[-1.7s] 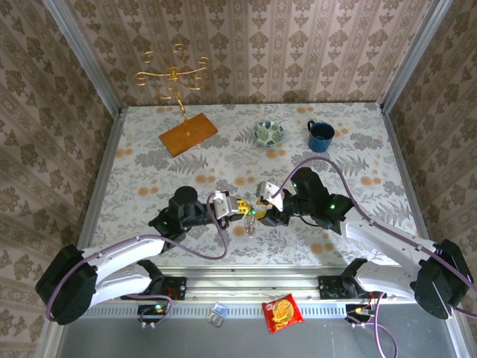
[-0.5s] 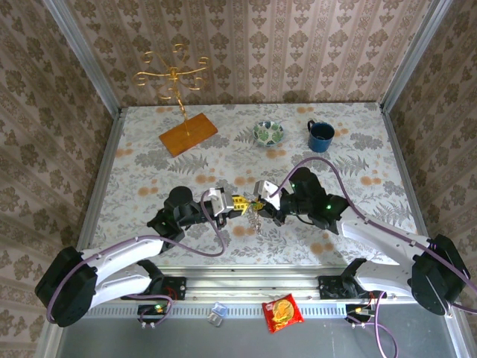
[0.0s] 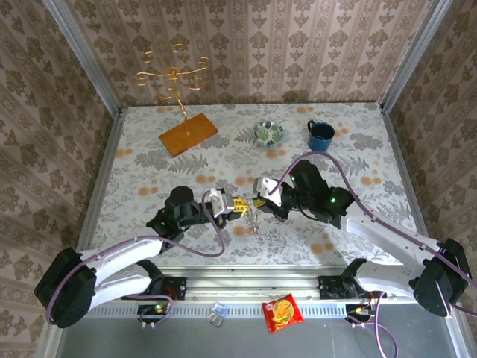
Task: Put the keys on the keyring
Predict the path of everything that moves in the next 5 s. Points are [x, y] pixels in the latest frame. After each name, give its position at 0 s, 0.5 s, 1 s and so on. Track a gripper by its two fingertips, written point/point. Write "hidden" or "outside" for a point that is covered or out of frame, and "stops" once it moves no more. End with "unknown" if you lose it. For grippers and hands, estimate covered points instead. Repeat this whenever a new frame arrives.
metal keyring disc with small rings: [253, 217] [253, 213] [241, 217] [220, 219] [224, 208] [236, 210] [241, 211] stops
green-headed key: [255, 201] [255, 200] [256, 200] hidden hidden hidden hidden [274, 216] hidden hidden [277, 216]
robot's left gripper: [248, 205]/[248, 206] [244, 195]/[249, 210] [205, 171]/[220, 183] [170, 170]/[189, 174] [163, 170]/[183, 172] [164, 170]/[184, 172] [165, 173]/[185, 174] [175, 174]/[195, 177] [180, 177]/[198, 179] stops
robot's right gripper: [255, 203]/[255, 202] [258, 200]/[259, 200] [247, 204]/[248, 203] [218, 208]/[218, 208] [239, 197]/[239, 196] [265, 209]/[265, 208] [280, 209]/[281, 201] [264, 210]/[268, 203] [262, 223]/[266, 217] stops

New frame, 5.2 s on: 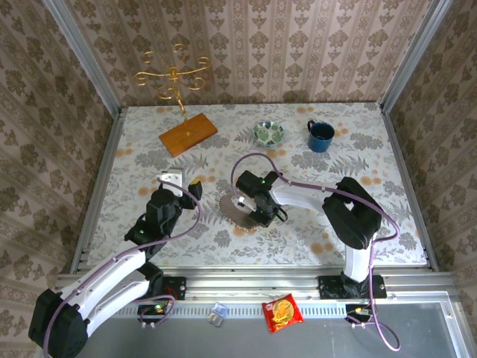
metal keyring disc with small rings: [240, 211] [239, 209] [243, 208] [247, 215] [247, 219] stops
green-headed key: [277, 216] [276, 216] hidden hidden hidden hidden [251, 208] [249, 209] hidden hidden hidden
robot's left gripper: [178, 177]/[196, 179] [178, 177]/[196, 179] [192, 178]/[206, 185] [228, 199]/[229, 203] [242, 209]/[242, 214] [246, 210]/[246, 215] stops
robot's right gripper: [263, 222]/[266, 218] [264, 219]/[265, 219] [259, 205]/[259, 204] [253, 206]/[253, 206] [250, 211]/[250, 211] [247, 214]/[247, 214] [251, 214]/[252, 205] [251, 217]/[252, 210] [248, 213]/[248, 212] [247, 213]/[247, 212] [248, 214]/[248, 208]

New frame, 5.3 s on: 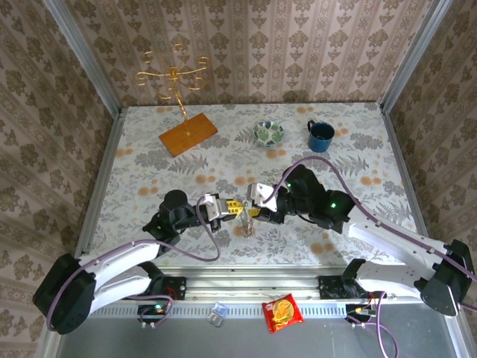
metal keyring disc with small rings: [247, 219] [199, 202] [157, 192] [134, 198] [132, 198] [128, 196] [131, 196] [130, 196] stops
robot's left gripper: [243, 206]/[243, 207] [206, 188]/[206, 189] [151, 182]/[151, 182] [123, 184]/[124, 184] [120, 184]/[121, 184] stops
robot's right gripper: [250, 211]/[251, 201] [244, 196]/[250, 187] [201, 198]/[208, 193] [171, 209]/[177, 206] [167, 213]/[173, 209] [171, 214]/[172, 214] [173, 216]/[174, 215] [158, 206]/[163, 204] [163, 210]/[169, 208] [165, 211]/[171, 209] [167, 214]/[172, 213]

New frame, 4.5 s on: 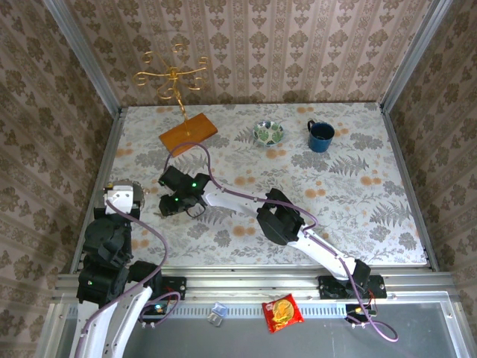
metal keyring disc with small rings: [125, 195] [127, 196] [128, 196] [128, 196] [143, 195] [171, 196] [210, 208] [228, 216] [232, 218] stops
green-headed key: hidden hidden hidden hidden hidden hidden [209, 196] [225, 203] [230, 205] stops
small dark-headed metal key: [160, 214] [160, 214] [160, 215] [159, 214] hidden hidden [247, 205] [246, 210] [240, 210] [235, 210] [235, 210]
robot's left gripper: [117, 183]/[118, 183] [117, 183]/[118, 183] [117, 183]/[118, 183] [117, 183]/[118, 183] [125, 183]/[126, 183] [168, 186]/[168, 187] [208, 199]/[208, 200] [225, 206]/[225, 206] [228, 208]/[229, 209] stops
robot's right gripper: [165, 211]/[171, 209] [167, 214]/[172, 213] [167, 215]/[171, 214] [167, 217]/[168, 216] [187, 218]/[188, 218] [236, 209]/[236, 209] [249, 203]/[250, 202] [249, 205]/[249, 205] [241, 206]/[241, 205] [237, 208]/[237, 207] [235, 207]/[235, 206]

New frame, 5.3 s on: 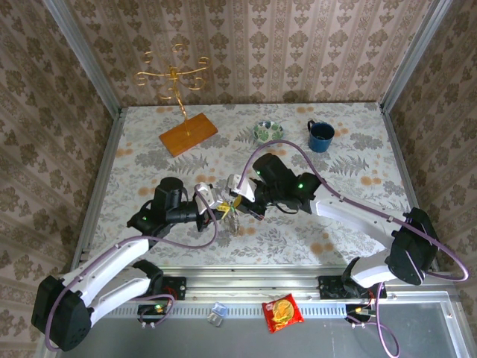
robot's right gripper: [236, 205]/[236, 204] [237, 208]/[239, 202] [239, 209]/[240, 199] [236, 207]/[236, 202] [234, 208]/[234, 207] [237, 211]/[237, 211] stops

